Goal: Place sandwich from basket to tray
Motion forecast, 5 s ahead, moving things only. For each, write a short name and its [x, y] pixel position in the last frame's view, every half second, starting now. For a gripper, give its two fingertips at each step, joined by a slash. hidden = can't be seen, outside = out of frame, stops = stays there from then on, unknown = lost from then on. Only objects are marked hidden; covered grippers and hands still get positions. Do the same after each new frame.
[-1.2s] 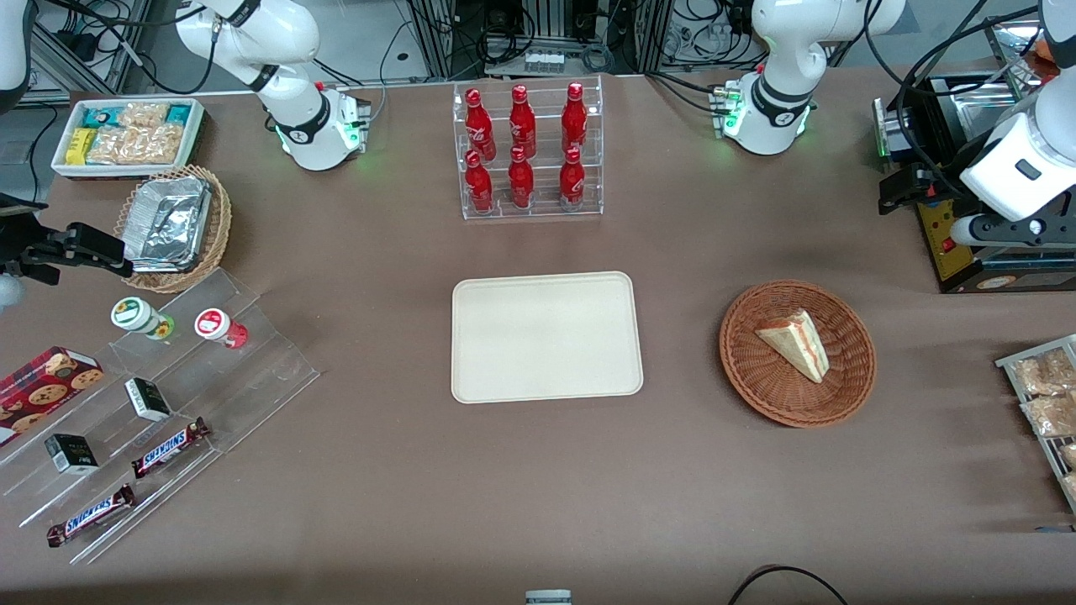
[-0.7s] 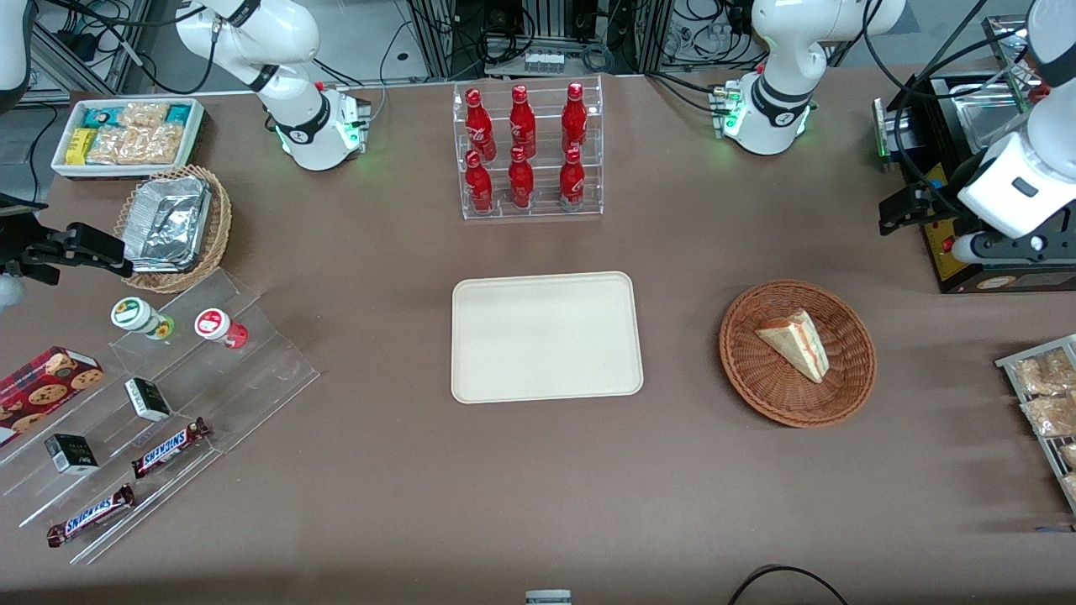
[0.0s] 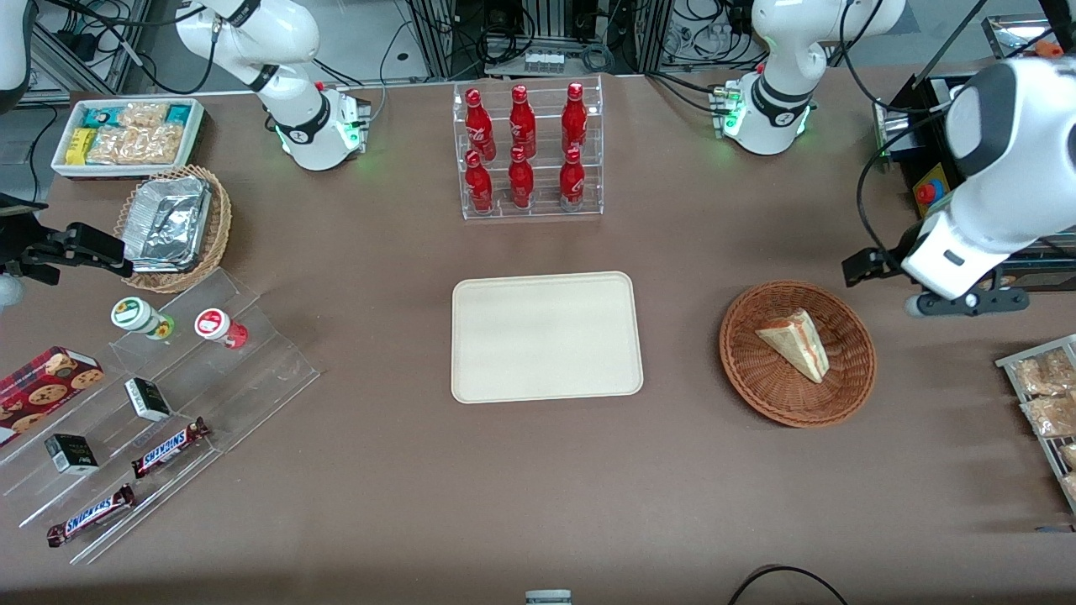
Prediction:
triangular sandwich: [795, 343] [795, 343] [795, 343] [795, 343] [795, 343] [795, 343] [795, 343] [796, 343] [797, 343] [786, 338] [734, 338]
gripper: [849, 283]/[907, 279] [828, 317]/[880, 306] [812, 339]/[853, 314] [804, 350]/[835, 318] [795, 346]/[825, 314] [792, 346]/[821, 314] [786, 347]/[815, 316] [784, 343]/[806, 319] [790, 334]/[798, 326] [789, 326]/[795, 321] [729, 319]/[736, 315]

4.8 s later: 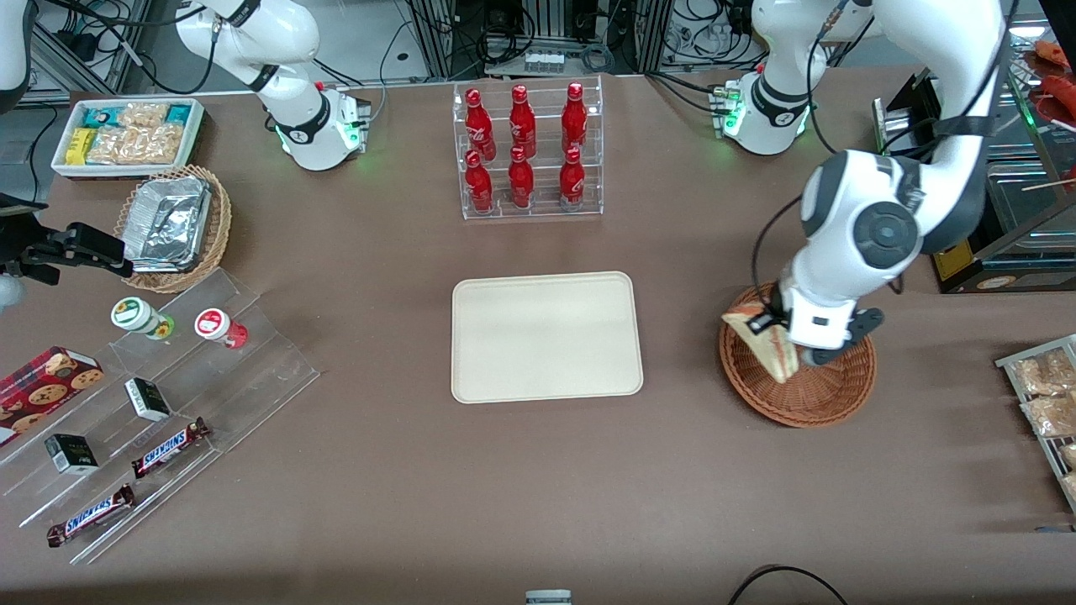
triangular sandwich: [763, 339] [685, 336] [613, 338] [558, 333] [551, 334] stops
gripper: [760, 324]/[767, 319] [677, 311]/[685, 308] [611, 313]/[619, 313] [558, 308]/[566, 308] [544, 311]/[551, 311] [543, 316]/[550, 315] [541, 316]/[550, 314] [525, 319]/[563, 314] [522, 320]/[570, 315] [588, 326]/[643, 323] [661, 331]/[719, 330]

